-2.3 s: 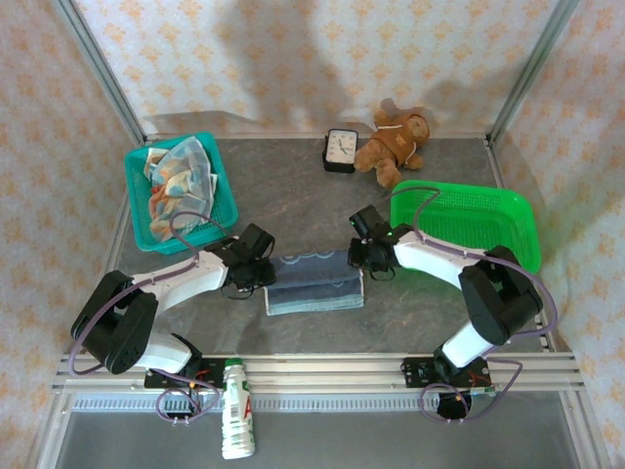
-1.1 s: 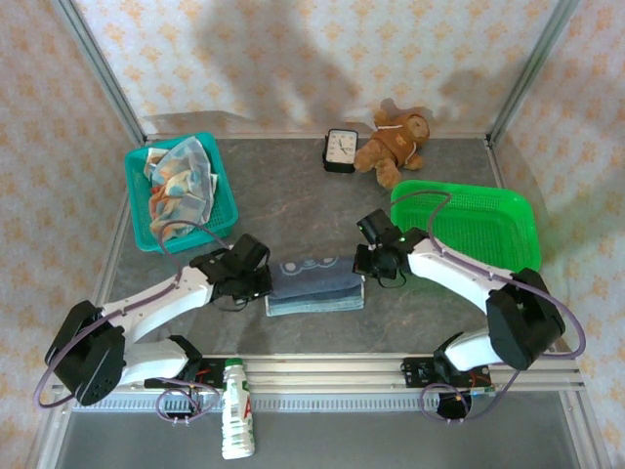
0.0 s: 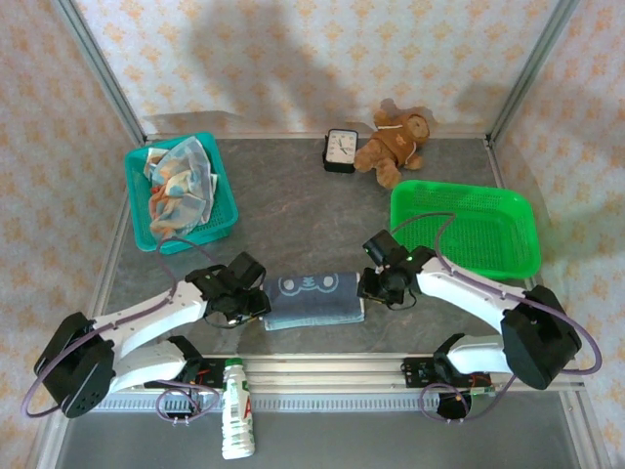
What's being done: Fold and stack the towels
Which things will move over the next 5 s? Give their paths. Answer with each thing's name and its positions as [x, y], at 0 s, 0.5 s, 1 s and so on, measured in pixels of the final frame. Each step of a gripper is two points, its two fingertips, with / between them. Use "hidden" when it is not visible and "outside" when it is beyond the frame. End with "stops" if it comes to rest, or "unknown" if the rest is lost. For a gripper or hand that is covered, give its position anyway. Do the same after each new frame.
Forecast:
dark blue towel: [313, 301] [313, 301] [308, 279] [307, 262] [307, 262] [308, 263] [309, 263] [309, 266] [310, 270] [310, 277] [311, 280]
robot's left gripper: [255, 314]/[266, 310] [260, 313]/[270, 310] [260, 287]/[267, 285] [259, 271]/[270, 269] [258, 271]/[267, 269] [258, 273]/[266, 271] [262, 274]/[262, 274] [260, 267]/[260, 267] [260, 264]/[260, 264] [265, 293]/[265, 292] [259, 307]/[273, 303]
robot's right gripper: [363, 294]/[373, 297] [355, 298]/[363, 300] [348, 280]/[351, 281] [343, 255]/[348, 256] [350, 264]/[356, 265] [352, 270]/[358, 271] [353, 270]/[353, 270] [356, 266]/[356, 266] [359, 264]/[359, 264] [361, 271]/[361, 271] [358, 281]/[365, 282]

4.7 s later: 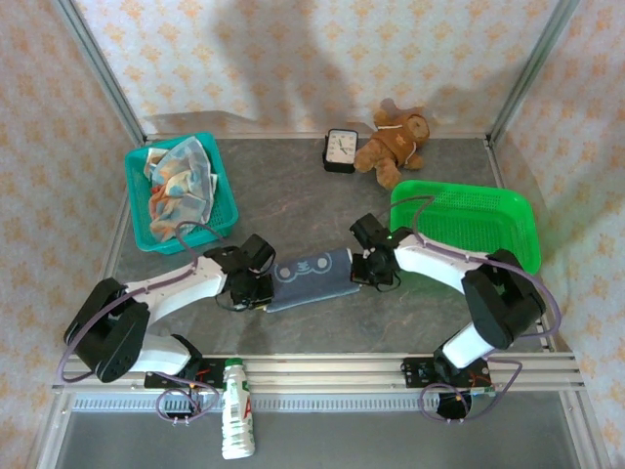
dark blue towel: [311, 280] [311, 280] [311, 280] [310, 281] [309, 279] [324, 261] [363, 236] [398, 219] [403, 218] [414, 218] [428, 222]
robot's left gripper: [265, 302]/[265, 302] [262, 297]/[275, 294] [261, 292]/[270, 290] [261, 292]/[270, 290] [261, 291]/[270, 289] [248, 266]/[279, 257] [249, 264]/[281, 254] [250, 263]/[282, 253] [249, 256]/[282, 247] [253, 243]/[287, 235] [252, 243]/[286, 235]
robot's right gripper: [361, 280]/[361, 280] [353, 276]/[367, 277] [343, 267]/[358, 266] [342, 270]/[353, 269] [345, 270]/[345, 270] [353, 234]/[353, 234] [388, 203]/[388, 203] [438, 205]/[438, 205] [443, 219]/[443, 219] [452, 220]/[452, 220] [458, 216]/[458, 216]

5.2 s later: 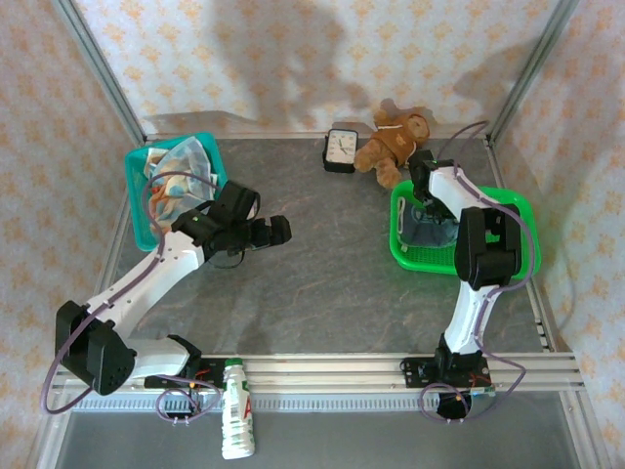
dark blue towel: [434, 225] [438, 229] stops
polka-dot towel: [182, 190] [182, 190] [182, 190] [182, 190] [182, 190] [182, 190] [183, 191] [183, 191] [184, 191] [198, 180] [223, 160]
robot's left gripper: [251, 242]/[285, 233] [248, 245]/[282, 236] [248, 246]/[282, 237] [248, 246]/[282, 237] [249, 247]/[282, 238] [246, 246]/[280, 237] [207, 214]/[243, 205] [195, 195]/[212, 189] [188, 180]/[198, 176] [182, 159]/[182, 159] [198, 114]/[198, 114]
robot's right gripper: [460, 214]/[460, 214] [470, 215]/[470, 215] [473, 214]/[473, 214] [471, 214]/[481, 213] [454, 204]/[476, 207] [415, 212]/[436, 216] [381, 191]/[415, 199] [353, 189]/[388, 196] [352, 188]/[388, 197] [348, 190]/[384, 198] [344, 187]/[379, 196]

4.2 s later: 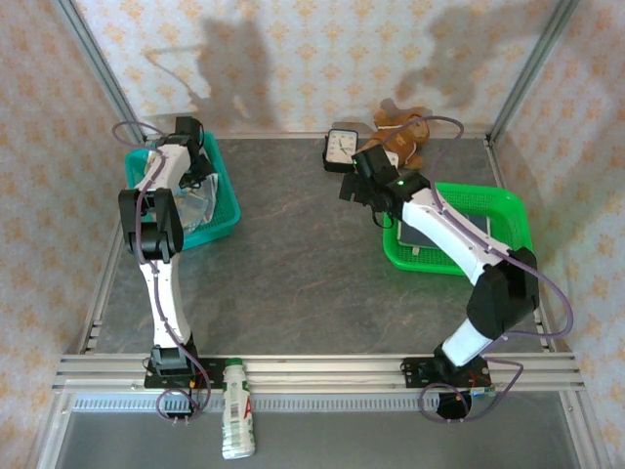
polka-dot towel: [184, 191] [208, 172] [232, 152] [244, 165] [259, 191] [287, 199] [300, 198] stops
robot's left gripper: [194, 180]/[195, 180] [170, 136]/[170, 135] [223, 104]/[223, 104] [229, 109]/[229, 109] [243, 139]/[244, 139] [285, 145]/[291, 142] [264, 174]/[283, 167] [256, 243]/[269, 241] [269, 251]/[281, 250] [271, 244]/[282, 243] [268, 240]/[281, 240]
robot's right gripper: [352, 189]/[387, 197] [344, 189]/[380, 197] [344, 187]/[379, 195] [348, 181]/[383, 191] [355, 185]/[391, 195] [356, 189]/[391, 199] [339, 209]/[368, 214] [316, 243]/[329, 243] [313, 248]/[323, 248] [310, 244]/[320, 245] [306, 242]/[318, 243]

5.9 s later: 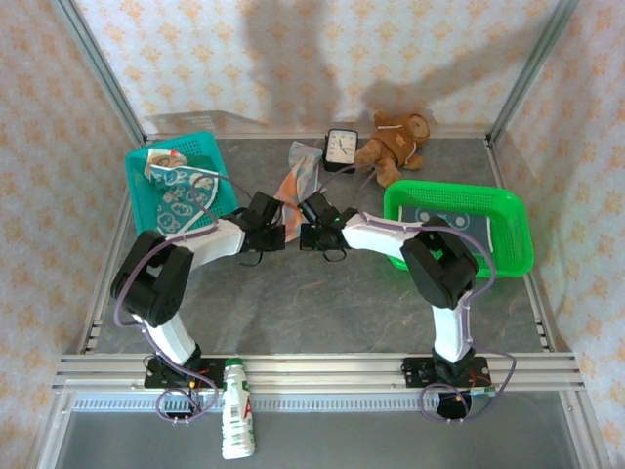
polka-dot towel: [300, 197] [302, 212] [304, 226] [305, 229] [305, 229] [305, 227] [305, 225] [305, 222] [305, 193] [304, 163] [303, 159]
robot's left gripper: [277, 241]/[277, 241] [262, 235]/[263, 235] [257, 256]/[273, 252] [252, 269]/[268, 265] [262, 279]/[272, 275] [264, 281]/[274, 278] [264, 281]/[273, 278] [272, 271]/[272, 271] [262, 189]/[262, 189] [255, 104]/[255, 104] [250, 114]/[250, 114]
robot's right gripper: [310, 240]/[310, 240] [335, 223]/[335, 223] [349, 249]/[354, 249] [351, 253]/[362, 254] [353, 258]/[360, 259] [352, 260]/[359, 261] [353, 261]/[357, 261] [352, 262]/[352, 262] [355, 195]/[355, 195] [361, 111]/[361, 111] [359, 117]/[359, 117]

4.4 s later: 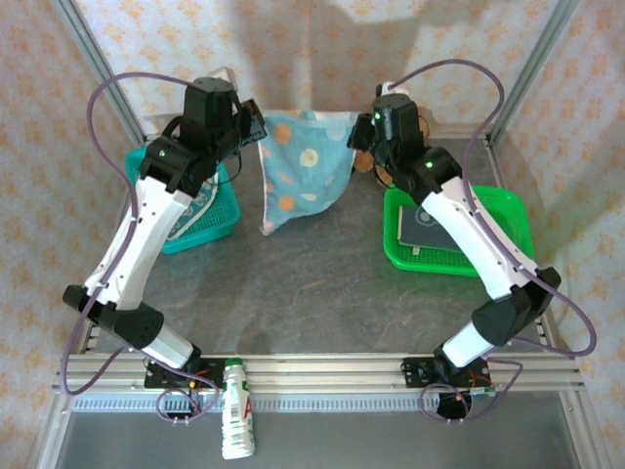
polka-dot towel: [305, 164] [303, 160] [302, 186] [310, 207] [316, 202] [316, 210] [316, 223] [317, 226] stops
robot's left gripper: [254, 114]/[255, 114] [251, 111]/[251, 111] [230, 137]/[230, 137] [244, 134]/[244, 134] [267, 140]/[268, 140] [268, 182]/[268, 182] [270, 215]/[270, 215] [272, 227]/[272, 227] [275, 249]/[275, 249] [277, 258]/[277, 258] [269, 263]/[282, 258]
robot's right gripper: [363, 121]/[363, 121] [359, 113]/[359, 113] [370, 135]/[370, 135] [363, 128]/[363, 128] [347, 133]/[347, 133] [351, 184]/[351, 184] [357, 217]/[357, 217] [361, 224]/[361, 224] [361, 241]/[361, 241] [362, 251]/[363, 251] [357, 252]/[370, 253]

